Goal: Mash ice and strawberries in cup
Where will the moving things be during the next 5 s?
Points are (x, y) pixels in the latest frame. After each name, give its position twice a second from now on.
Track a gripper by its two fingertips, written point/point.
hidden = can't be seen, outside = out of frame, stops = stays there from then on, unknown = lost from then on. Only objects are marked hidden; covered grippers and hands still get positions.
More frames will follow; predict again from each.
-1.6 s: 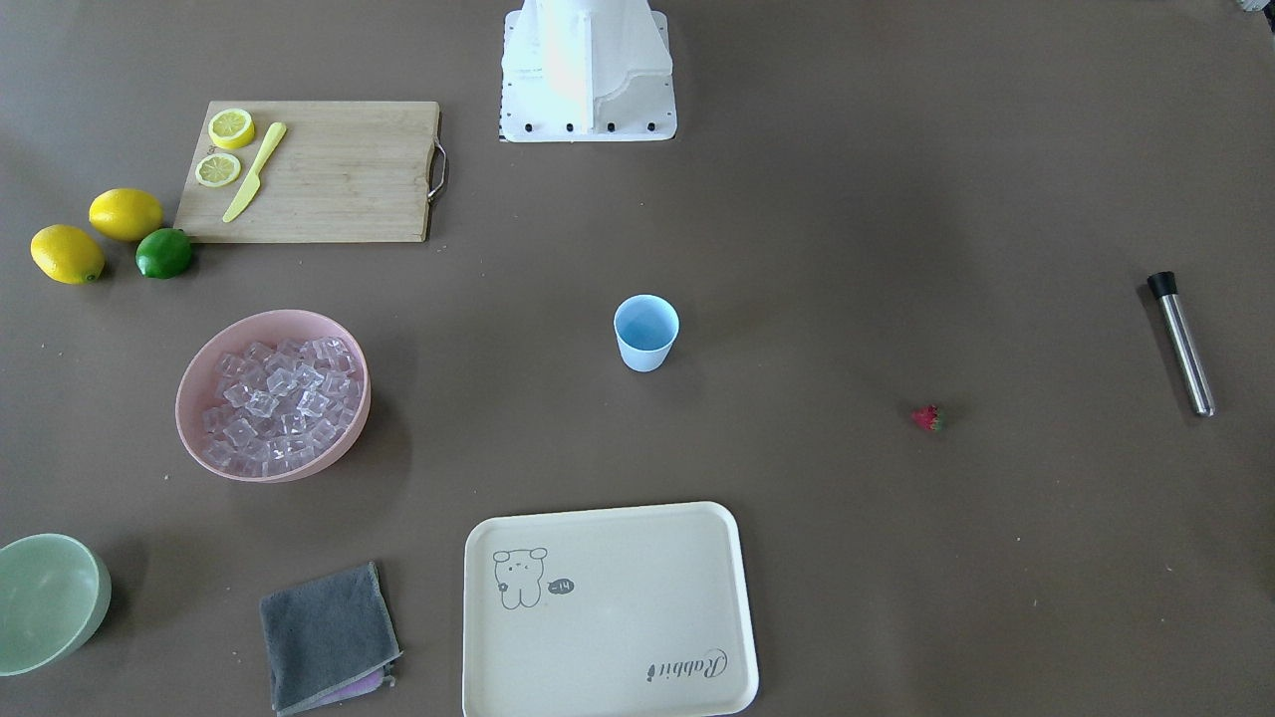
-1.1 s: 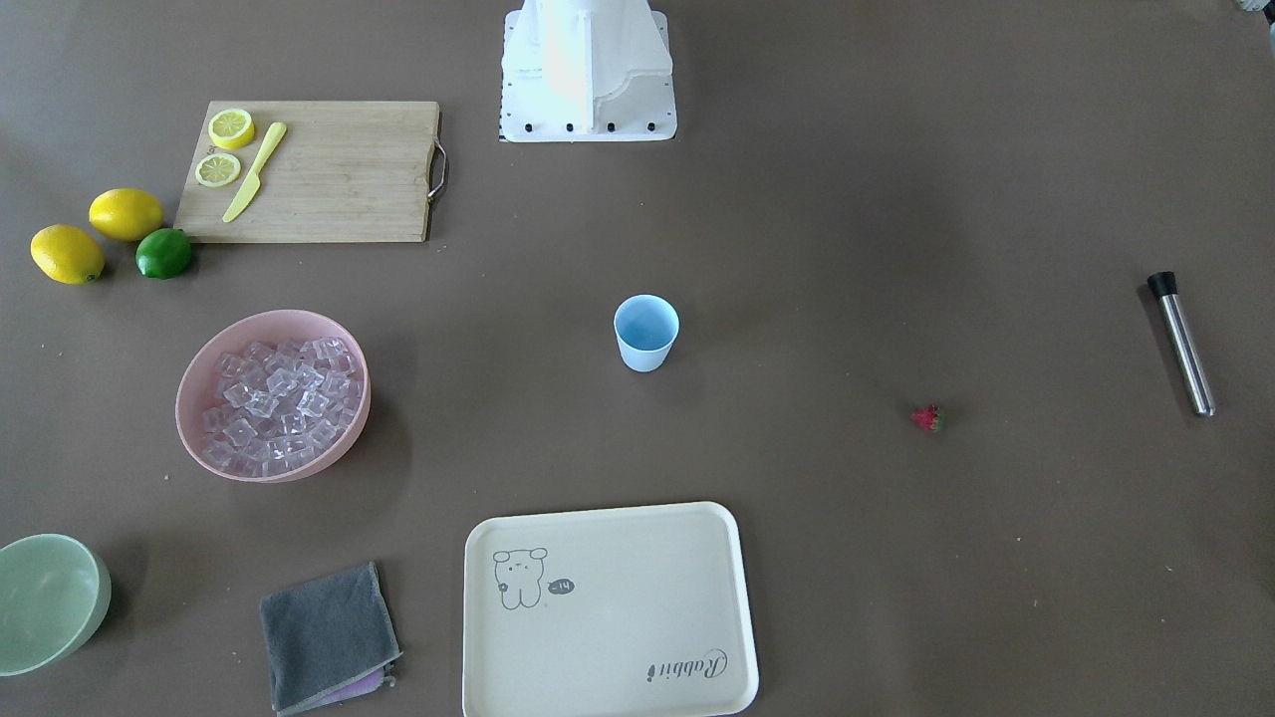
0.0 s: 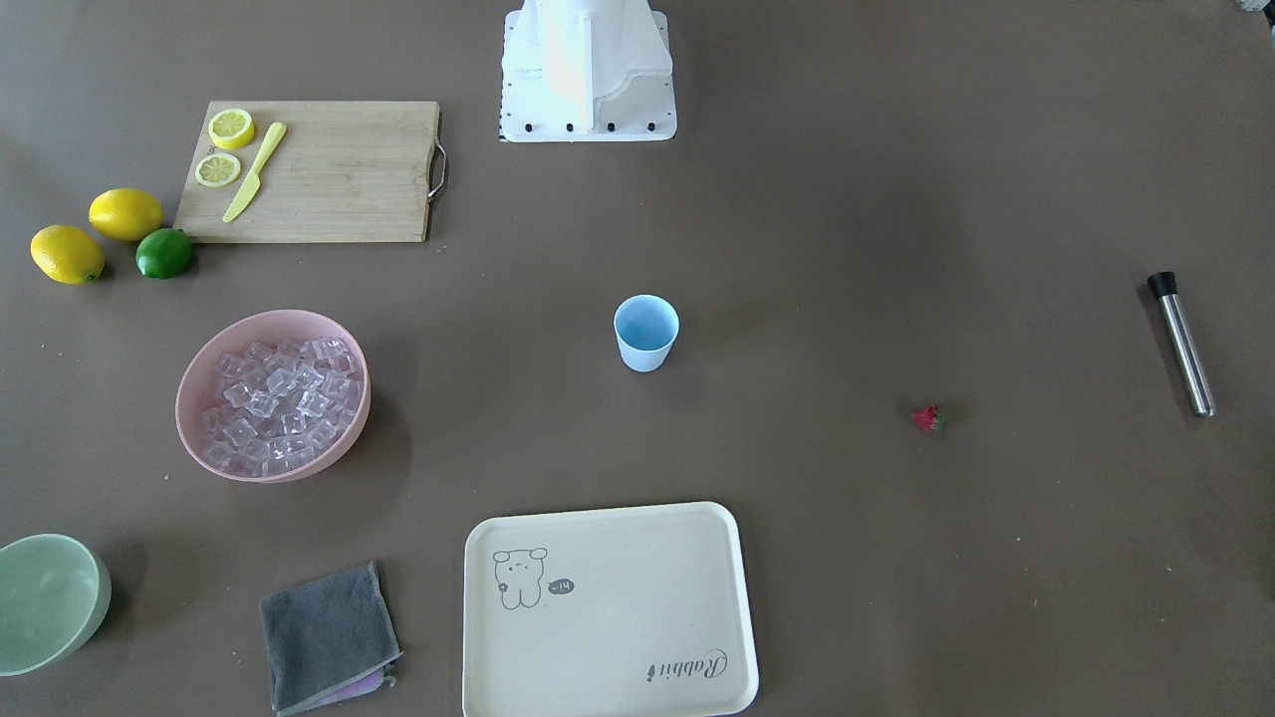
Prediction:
clear ice cube: (287, 382) (287, 382) (287, 382) (287, 382) (287, 382) (287, 382) (288, 384) (289, 385) (292, 388) (326, 379) (366, 368)
robot's right gripper: outside outside (10, 334)/outside (220, 351)/(129, 378) (325, 363)/(251, 384) (330, 366)/(264, 384) (325, 376)/(270, 391) (321, 385)/(278, 397) (317, 387)/(281, 397) (318, 382)/(280, 393) (438, 366)/(396, 374)

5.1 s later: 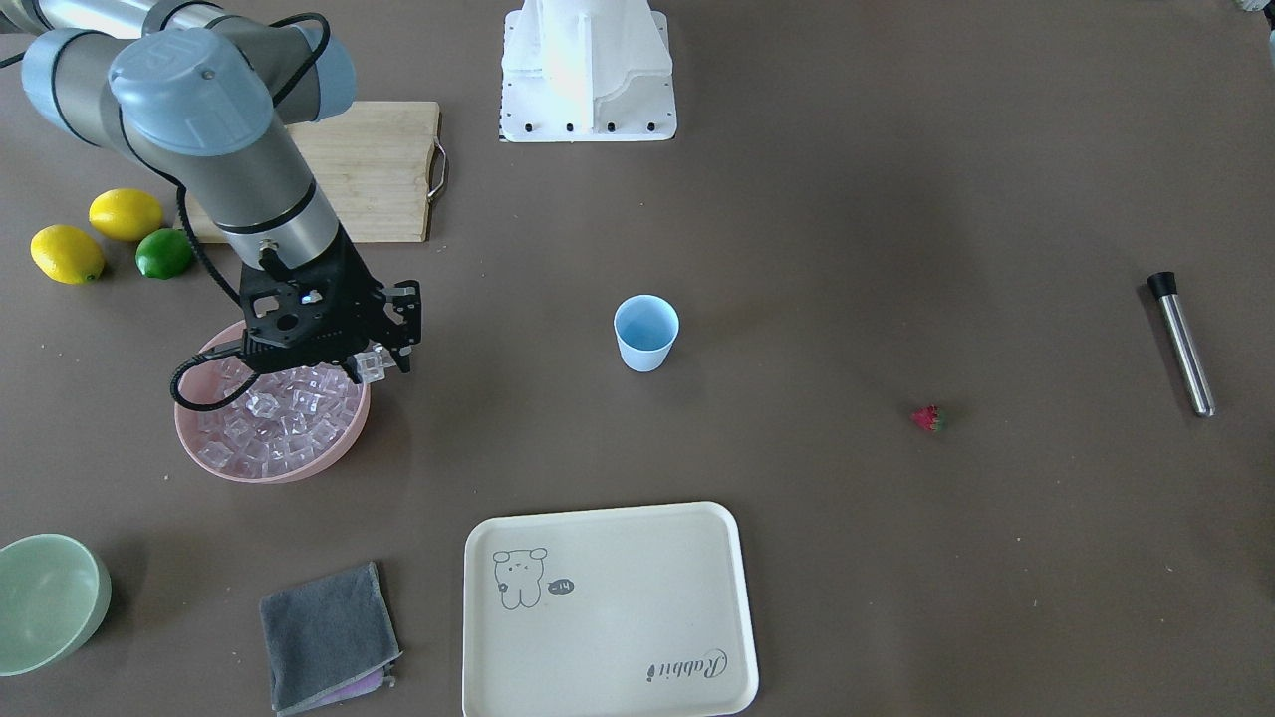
clear ice cube: (371, 366) (493, 346) (615, 326) (643, 335) stops
robot's right gripper: (457, 365)/(416, 372) (619, 333)/(581, 335) (653, 331)/(617, 332) (671, 333)/(635, 334) (684, 335)/(610, 340) (503, 348)/(409, 360) (275, 410)/(183, 430) (291, 412)/(206, 430) (297, 413)/(215, 430) (301, 417)/(222, 433) (302, 420)/(230, 435)

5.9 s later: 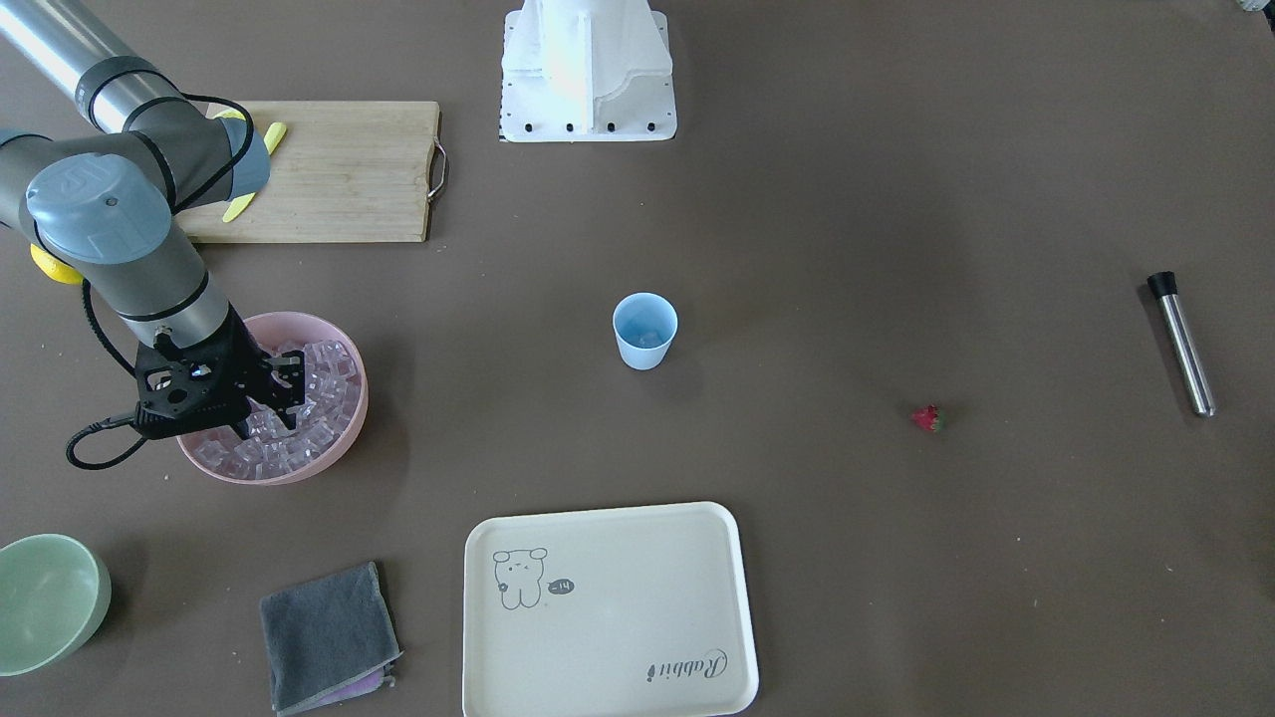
clear ice cube: (265, 420) (401, 388) (536, 356) (646, 333) (665, 331) (660, 327) (650, 322) (641, 321) (639, 326) stops
robot's left gripper: outside outside outside outside outside/(1266, 348) outside/(1251, 356) outside/(1248, 357) outside/(1247, 357) outside/(1205, 365) (1096, 397)/(1014, 385) (1013, 415)/(937, 407)
robot's right gripper: (292, 424)/(252, 433) (316, 403)/(275, 413) (493, 359)/(450, 365) (677, 338)/(637, 339) (687, 334)/(649, 334) (683, 331)/(647, 332) (669, 330)/(633, 331) (663, 321)/(628, 322) (675, 321)/(601, 323) (450, 352)/(351, 366) outside

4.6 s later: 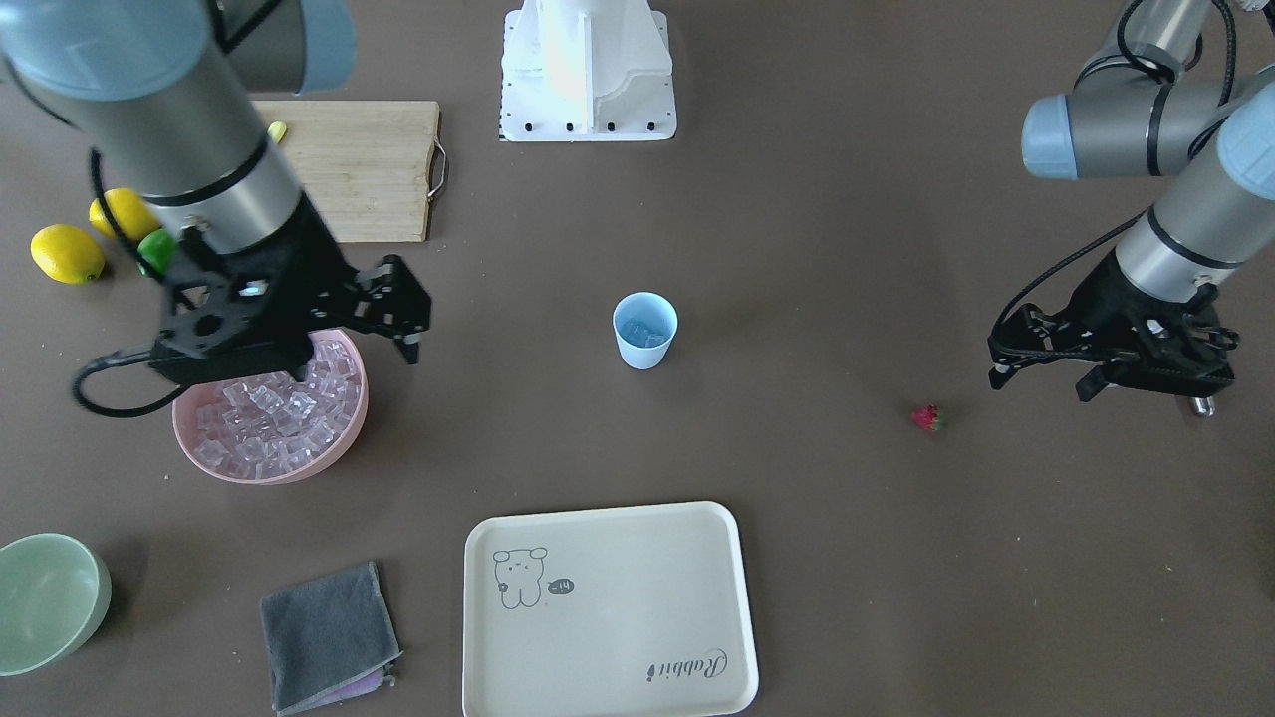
red strawberry: (926, 418) (926, 418) (926, 418) (926, 418) (915, 416) (889, 412) (863, 409) (800, 384) (692, 334) (641, 316) (639, 327)
robot's left gripper: (1054, 398)/(974, 387) (1009, 430)/(935, 420) (982, 450)/(912, 440) (959, 435)/(892, 427) (950, 425)/(887, 417) (922, 423)/(893, 420) (897, 422)/(872, 419) (788, 388)/(762, 383) (667, 336)/(640, 332) (645, 313)/(618, 309) (651, 315)/(622, 310)
robot's right gripper: (324, 369)/(220, 389) outside outside outside outside outside outside outside outside outside outside

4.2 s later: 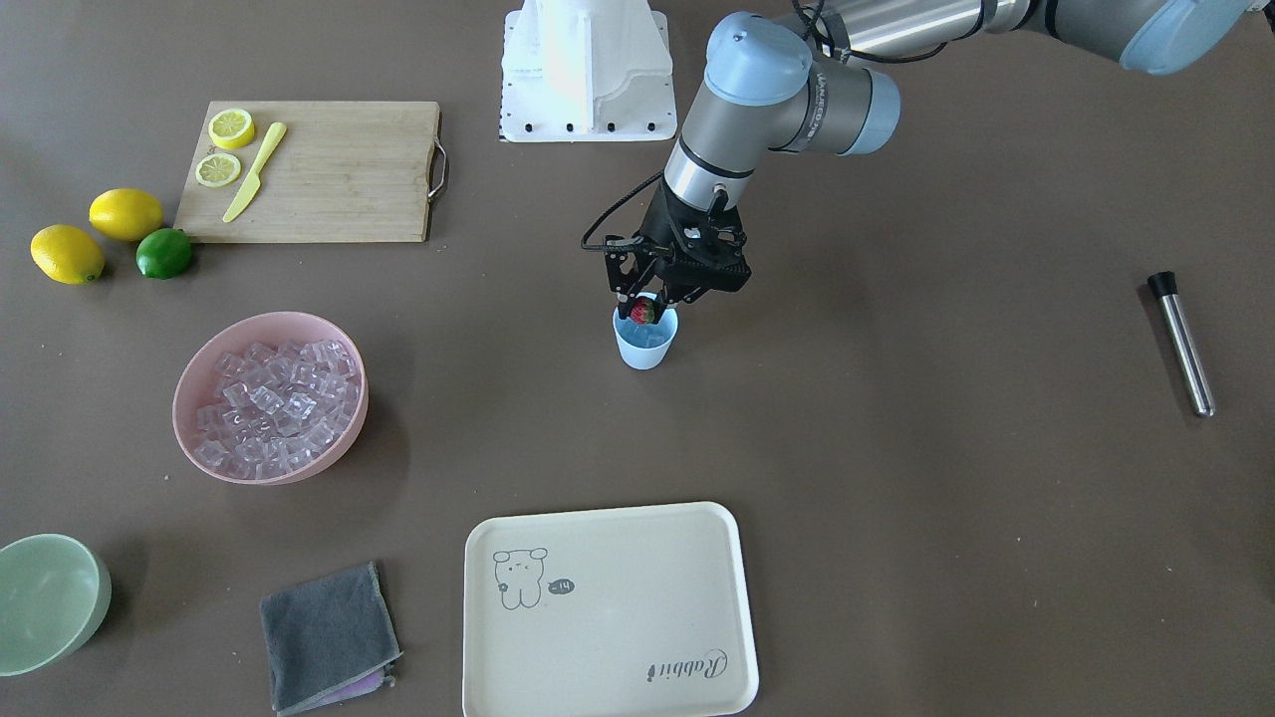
red strawberry: (641, 311) (640, 321) (638, 332) stops
robot's left gripper: (650, 321)/(623, 317) (646, 312)/(619, 308) (668, 316)/(615, 309) (819, 339)/(748, 334) (1115, 346)/(1042, 343) (1246, 339)/(1176, 333) (1256, 346)/(1190, 339) (1255, 346)/(1190, 341) (1247, 356)/(1181, 351) (1227, 358)/(1165, 352) (1191, 362)/(1169, 360)

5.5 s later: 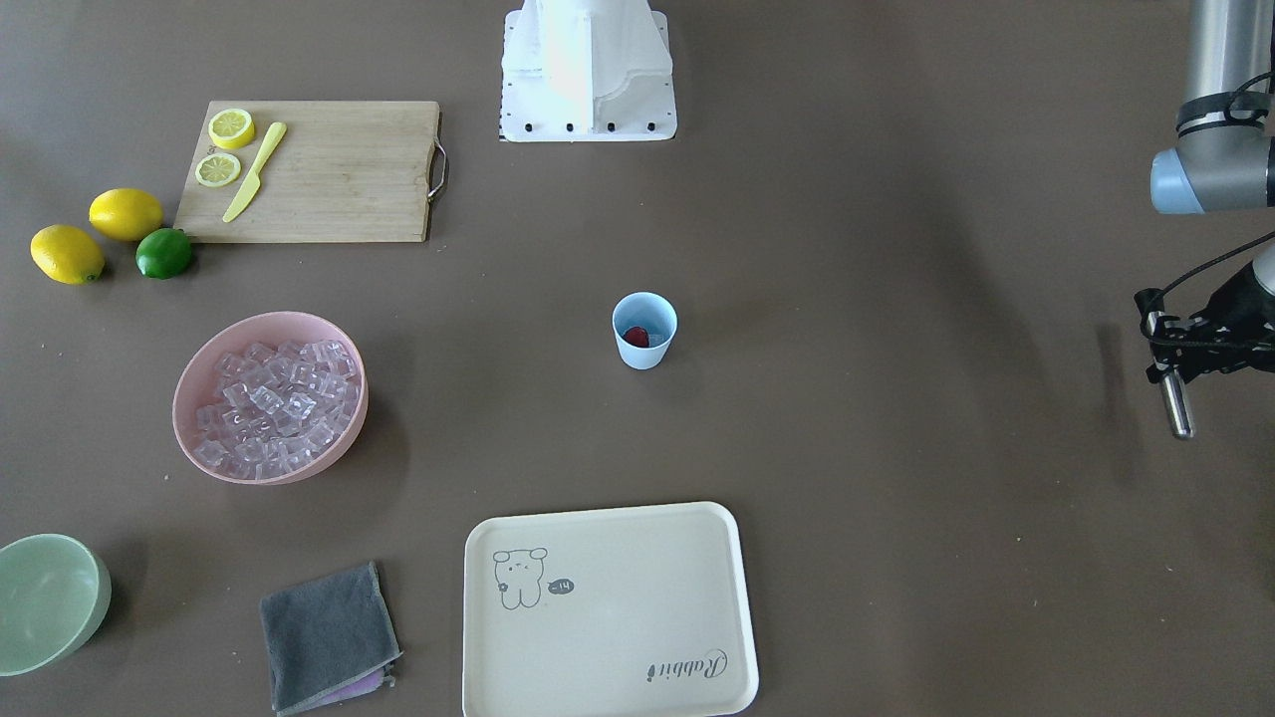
steel muddler with black tip: (1165, 363) (1103, 385) (1035, 406) (911, 408) (863, 403) (815, 397) (773, 377) (745, 356) (723, 352) (694, 350) (669, 349)
robot's left gripper: (1172, 381)/(1152, 377) (1171, 432)/(1147, 430) (1044, 427)/(1018, 425) (927, 435)/(896, 429) (852, 425)/(819, 416) (815, 429)/(783, 420) (780, 394)/(749, 386) (757, 379)/(726, 371) (741, 377)/(710, 369) (712, 381)/(682, 374) (675, 369)/(647, 362)

